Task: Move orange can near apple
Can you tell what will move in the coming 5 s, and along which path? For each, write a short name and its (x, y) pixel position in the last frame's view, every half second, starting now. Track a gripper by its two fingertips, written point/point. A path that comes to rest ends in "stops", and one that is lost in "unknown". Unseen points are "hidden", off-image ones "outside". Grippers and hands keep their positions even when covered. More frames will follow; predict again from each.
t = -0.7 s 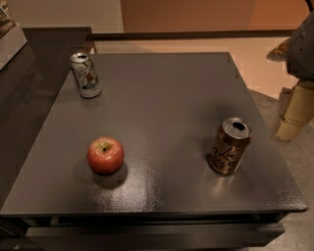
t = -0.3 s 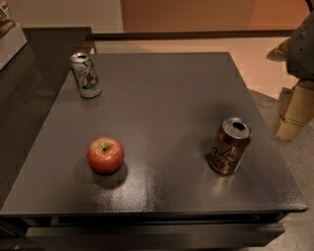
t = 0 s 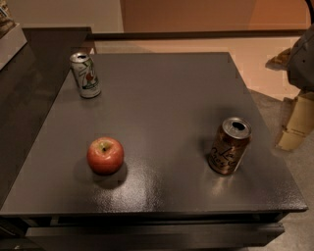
orange LaCroix can: (230, 146) (230, 146) (230, 146) (230, 146) (230, 147) (230, 148) (222, 143) (206, 137) (184, 140) (166, 144) (154, 144)
robot gripper: (280, 153)/(266, 66) (270, 171)/(255, 83) (261, 182)/(245, 95) (253, 187)/(236, 101) (240, 176)/(229, 112) (228, 163)/(223, 124) (219, 156)/(215, 119) (203, 150)/(200, 113) (182, 152)/(179, 115) (164, 155)/(161, 118) (152, 154)/(149, 119)

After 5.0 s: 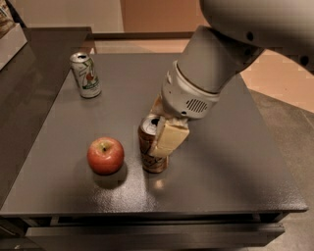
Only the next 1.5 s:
orange LaCroix can: (154, 144) (148, 143) stops
robot gripper: (152, 154)/(149, 119) (145, 153)/(144, 117) (146, 161)/(143, 109) (152, 173)/(144, 98)

